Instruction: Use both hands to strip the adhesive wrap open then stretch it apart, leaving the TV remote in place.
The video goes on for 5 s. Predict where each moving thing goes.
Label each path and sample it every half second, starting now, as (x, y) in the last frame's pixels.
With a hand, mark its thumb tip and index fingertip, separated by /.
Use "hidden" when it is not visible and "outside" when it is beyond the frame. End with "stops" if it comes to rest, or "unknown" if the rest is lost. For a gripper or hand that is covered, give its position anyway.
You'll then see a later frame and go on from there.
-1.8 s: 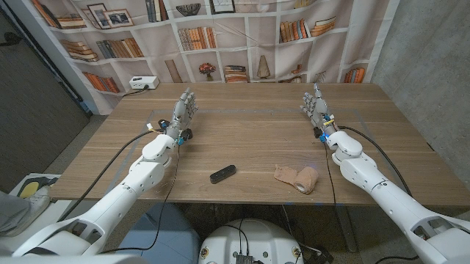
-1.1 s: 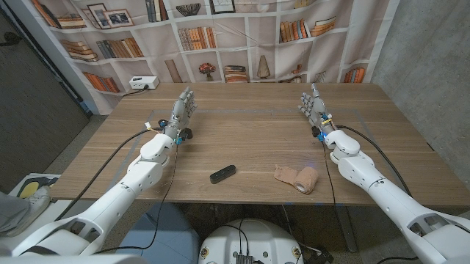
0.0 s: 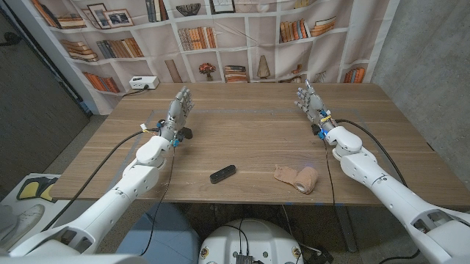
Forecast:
left robot hand: (185, 86)/(189, 90) (189, 87)/(192, 90) (191, 87)/(194, 91) (195, 88)/(197, 92) (197, 88)/(198, 92) (196, 89)/(198, 93) (195, 90)/(197, 95) (194, 92)/(197, 96) stops
right robot hand: (307, 81)/(299, 89) (306, 81)/(300, 87) (305, 81)/(300, 87) (304, 82)/(300, 85) (301, 84)/(300, 82) (299, 86)/(299, 81) (298, 86)/(298, 81) (297, 87)/(297, 81) (297, 90)/(297, 81) (297, 93)/(296, 80) (295, 95)/(295, 80)

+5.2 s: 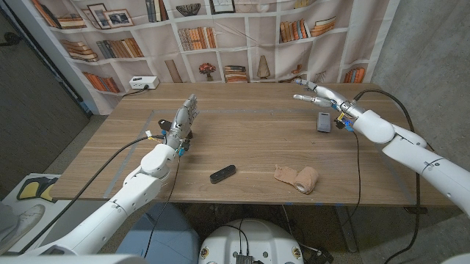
left robot hand: (193, 94)/(196, 98) (194, 96)/(197, 100) (195, 98)/(198, 101) (193, 99)/(196, 103) (191, 100)/(194, 104) (189, 102)/(192, 106) (190, 103)/(193, 107) (191, 104)/(193, 107) stops
right robot hand: (294, 96)/(295, 80) (293, 99)/(295, 81) (293, 101)/(295, 83) (294, 105)/(294, 85) (294, 108)/(294, 87) (295, 111)/(294, 89) (296, 114)/(295, 90) (297, 115)/(297, 92) (297, 116)/(297, 94) stops

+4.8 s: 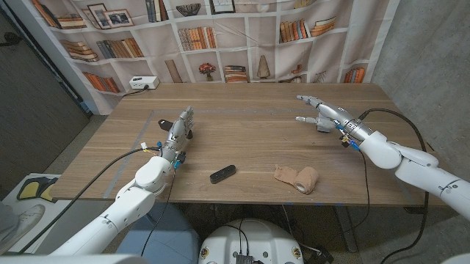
right robot hand: (296, 118)/(297, 97) (296, 120)/(297, 98) (298, 122)/(300, 100) (301, 124)/(303, 103) (303, 127)/(307, 105) (304, 129)/(308, 107) (303, 131)/(309, 108) (303, 133)/(310, 110) (303, 135)/(311, 111) (303, 137)/(311, 113) (303, 140)/(310, 115)

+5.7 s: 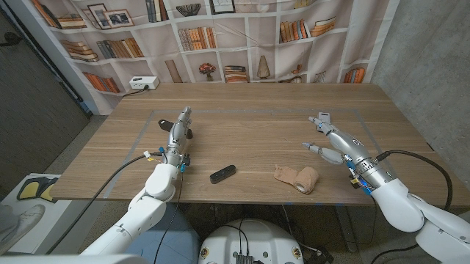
right robot hand: (303, 144)/(309, 118) (301, 147)/(305, 121) (300, 151)/(303, 124) (300, 155)/(301, 128) (299, 158)/(300, 131) (298, 160)/(299, 132) (296, 164)/(296, 135) (296, 168)/(295, 137) (298, 172)/(295, 139) (299, 176)/(295, 143) (302, 179)/(297, 144)

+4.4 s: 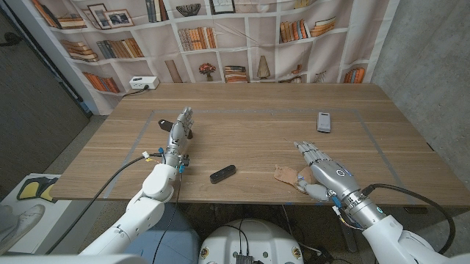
right robot hand: (299, 176)/(295, 142) (301, 178)/(297, 144) (301, 181)/(297, 147) (300, 184)/(297, 149) (299, 185)/(295, 152) (299, 186)/(295, 155) stops

